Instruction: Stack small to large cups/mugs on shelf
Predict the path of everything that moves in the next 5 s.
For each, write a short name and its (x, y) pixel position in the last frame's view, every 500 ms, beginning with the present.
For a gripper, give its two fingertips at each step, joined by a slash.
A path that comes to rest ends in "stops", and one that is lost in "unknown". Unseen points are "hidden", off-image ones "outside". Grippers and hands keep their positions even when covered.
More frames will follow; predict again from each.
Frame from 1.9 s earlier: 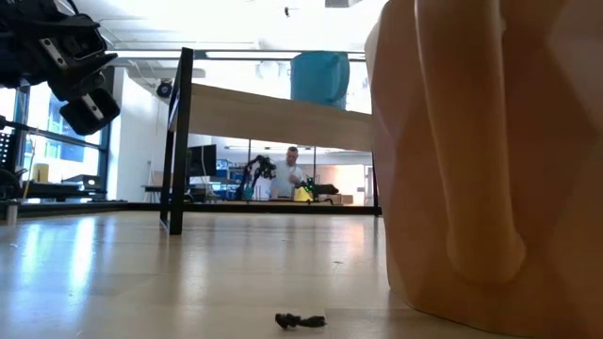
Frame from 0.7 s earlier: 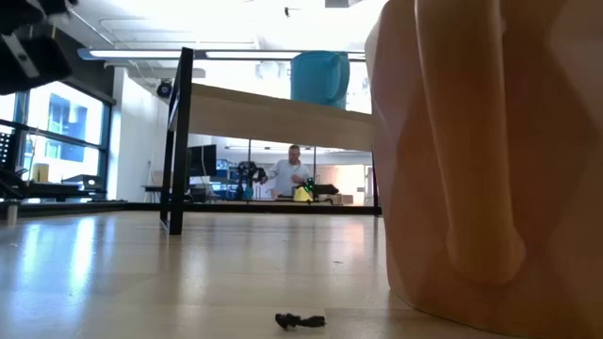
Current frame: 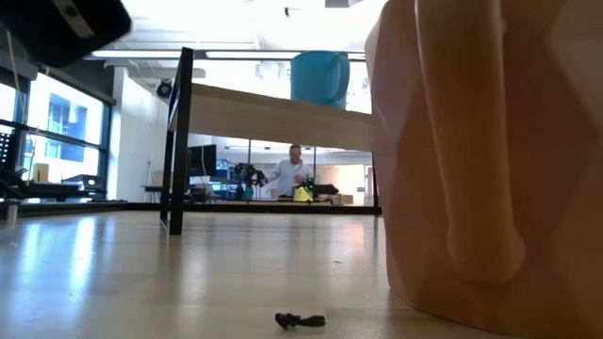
orange faceted mug: (518, 146) (518, 146) (520, 147) (489, 151) (435, 157) (381, 163) (355, 168) (347, 170) stops
left gripper: outside outside outside outside outside outside outside outside outside (144, 13)/(141, 17) (122, 19)/(119, 23)
right gripper: outside outside outside outside outside (390, 127)/(398, 127) (378, 132)/(386, 132) (375, 124)/(383, 124) (381, 105)/(388, 105) (427, 52)/(432, 51) (349, 0)/(390, 31)

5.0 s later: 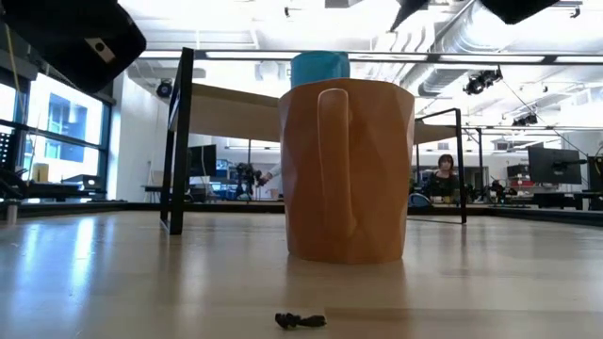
orange faceted mug: (347, 170) (347, 170) (346, 170) (343, 170) (340, 170) (340, 168) (354, 168) (365, 164) (354, 141) (347, 85) (328, 45)
left gripper: (122, 19)/(119, 23) (126, 26)/(122, 30) (128, 32)/(124, 36) (128, 33)/(124, 37) (127, 34)/(124, 38) (133, 36)/(130, 40) (151, 20)/(149, 25) (161, 20)/(160, 24) (159, 18)/(157, 21) (133, 4)/(130, 6) (148, 19)/(146, 24)
right gripper: (349, 0)/(390, 31) (318, 37)/(380, 77) (297, 71)/(373, 114) (311, 95)/(376, 121) (325, 119)/(379, 127) (349, 131)/(382, 144) (388, 135)/(410, 151) (402, 129)/(422, 142) (389, 100)/(409, 115) (375, 41)/(392, 56) (352, 3)/(363, 18)

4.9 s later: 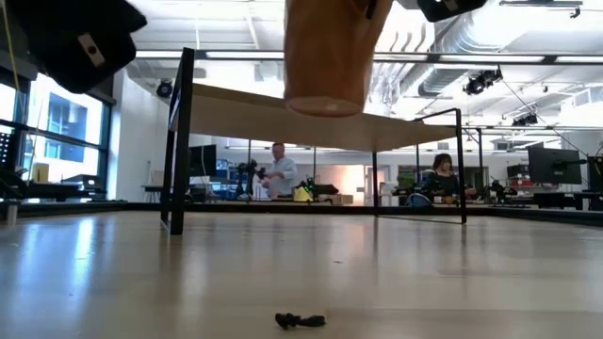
orange faceted mug: (334, 47) (307, 38) (280, 29) (257, 28) (251, 53) (250, 55) (249, 55) (247, 56) stops
left gripper: (146, 19)/(144, 24) (157, 19)/(156, 24) (169, 20)/(167, 24) (178, 20)/(176, 24) (177, 21)/(175, 25) stops
right gripper: (358, 4)/(368, 19) (329, 2)/(340, 12) (300, 1)/(311, 5) (274, 4)/(286, 6) (262, 22)/(277, 29) (260, 25)/(276, 32) (258, 26)/(275, 32) (257, 27)/(274, 33) (255, 28)/(273, 34) (254, 29)/(272, 35) (250, 28)/(271, 38)

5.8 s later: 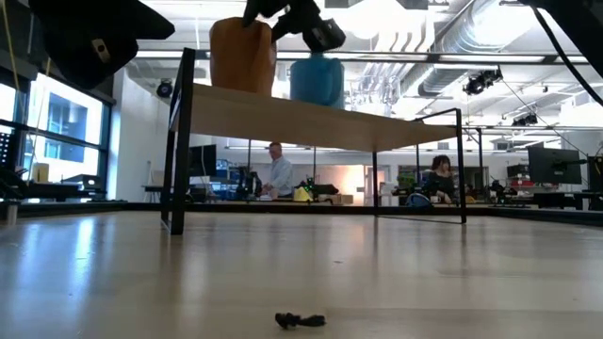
left gripper: (174, 26)/(172, 31) (175, 26)/(173, 31) (175, 25)/(173, 30) (161, 6)/(159, 9) outside outside outside outside outside outside outside
right gripper: (244, 26)/(270, 41) (253, 0)/(269, 22) (285, 0)/(301, 11) outside outside outside outside outside outside outside outside

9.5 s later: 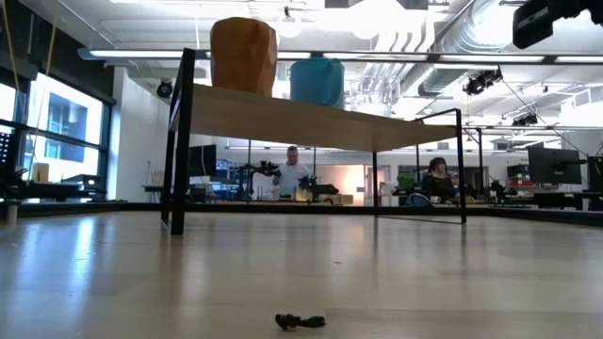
right gripper: outside outside outside outside outside outside outside outside outside (489, 30)/(510, 15) (494, 11)/(514, 0)

